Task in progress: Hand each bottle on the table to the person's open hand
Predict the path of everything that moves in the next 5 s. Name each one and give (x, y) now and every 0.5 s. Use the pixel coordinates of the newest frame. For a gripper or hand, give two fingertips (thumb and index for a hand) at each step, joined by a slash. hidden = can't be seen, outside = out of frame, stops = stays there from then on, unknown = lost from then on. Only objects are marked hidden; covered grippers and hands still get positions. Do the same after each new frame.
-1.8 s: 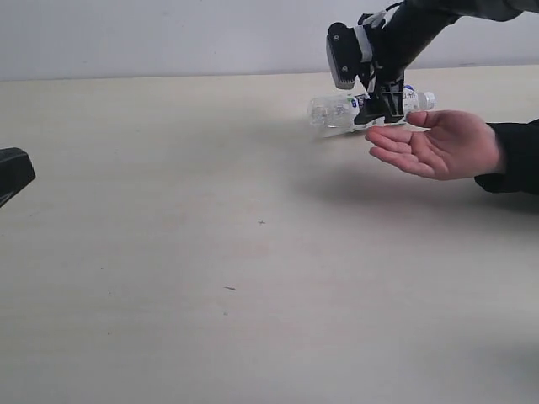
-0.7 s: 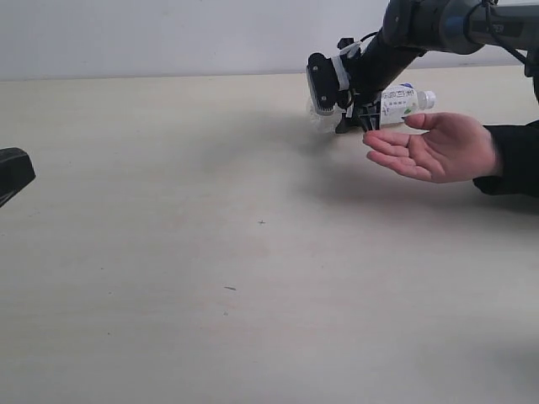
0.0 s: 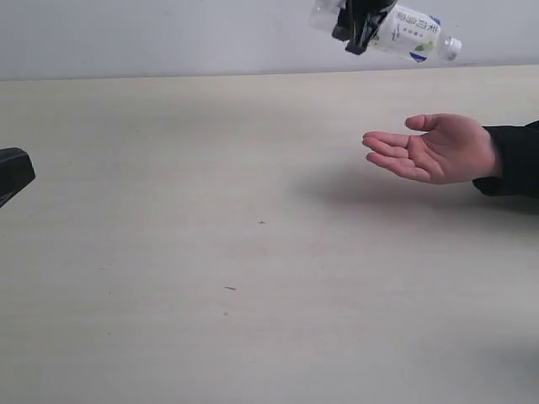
clear plastic bottle with white label: (386, 29) (410, 76) (435, 123) (448, 133) (449, 139) (441, 144) (444, 143) (453, 138) (517, 60) hidden hidden
black robot gripper: (357, 54)/(355, 30) (373, 78)/(395, 60) (389, 101)/(435, 90) (402, 107)/(452, 96) (402, 114)/(453, 104) (396, 120)/(446, 109) (390, 108)/(454, 96) outside outside outside outside
person's hand: (406, 123)/(364, 136) (409, 124)/(368, 137) (412, 124)/(372, 138) (406, 125)/(377, 130) (405, 126)/(379, 130) (410, 125)/(380, 129) (412, 123)/(382, 127) (414, 121)/(388, 124) (506, 69)/(486, 67) outside outside

